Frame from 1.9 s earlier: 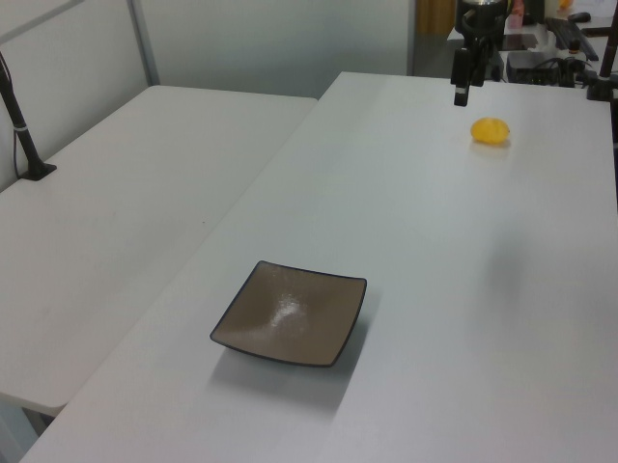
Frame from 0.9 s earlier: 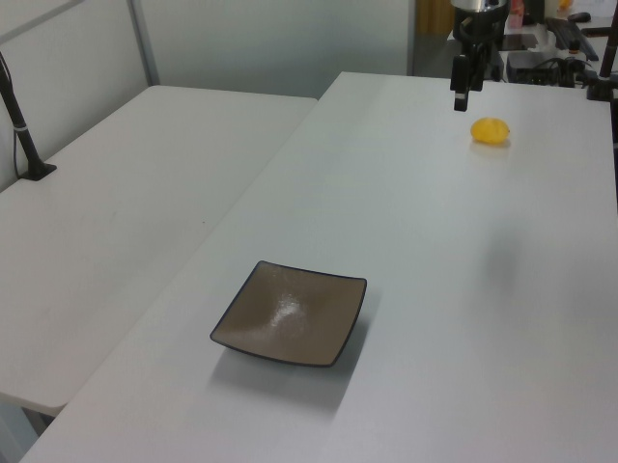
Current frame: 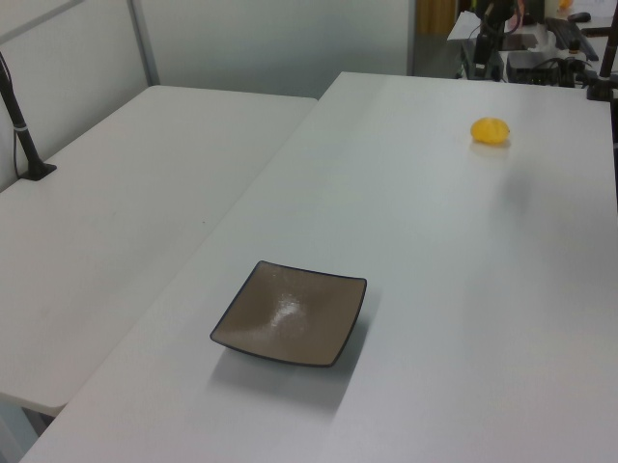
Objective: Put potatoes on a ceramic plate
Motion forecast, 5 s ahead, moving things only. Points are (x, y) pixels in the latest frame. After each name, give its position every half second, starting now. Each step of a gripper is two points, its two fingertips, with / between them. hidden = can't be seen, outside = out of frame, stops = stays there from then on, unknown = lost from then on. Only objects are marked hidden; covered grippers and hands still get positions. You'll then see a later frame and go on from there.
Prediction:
gripper: (491, 52)/(480, 76) (504, 48)/(493, 73) (519, 48)/(508, 73) (514, 64)/(503, 88) (505, 80)/(496, 104) (495, 92)/(487, 116) (493, 103)/(485, 126) (496, 111)/(489, 134) (495, 118)/(489, 137) stops

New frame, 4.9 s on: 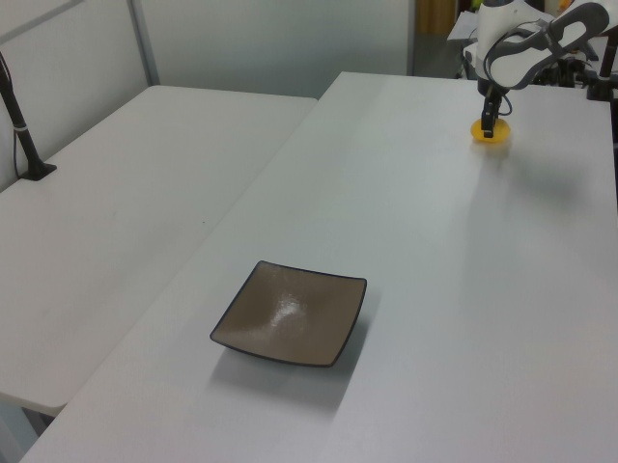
yellow potato: (491, 130) (476, 120) (455, 130) (428, 156) (395, 188) (366, 220) (330, 262) (298, 298) (290, 315) (294, 319) (294, 319)
gripper: (493, 121)/(488, 136) (482, 111)/(474, 126) (474, 114)/(464, 126) (433, 146)/(419, 157) (407, 181)/(391, 193) (379, 211)/(362, 221) (340, 249)/(321, 259) (314, 285)/(292, 297) (317, 277)/(286, 293) (325, 253)/(298, 273) (385, 219)/(371, 247)

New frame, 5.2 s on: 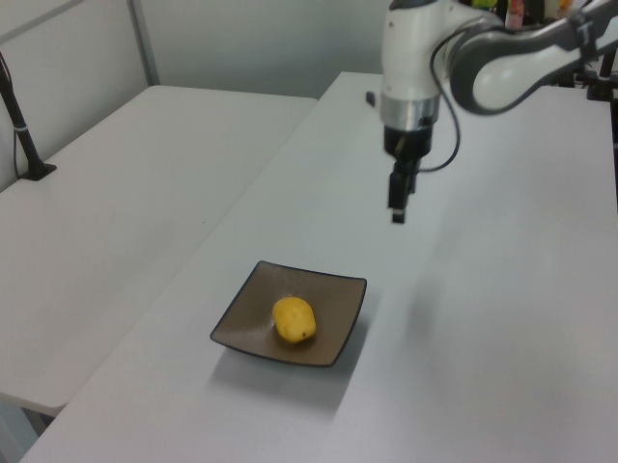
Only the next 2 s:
gripper: (408, 196)/(398, 224) (459, 116)/(448, 138) (474, 103)/(459, 122) (467, 109)/(453, 127) (466, 106)/(452, 123)

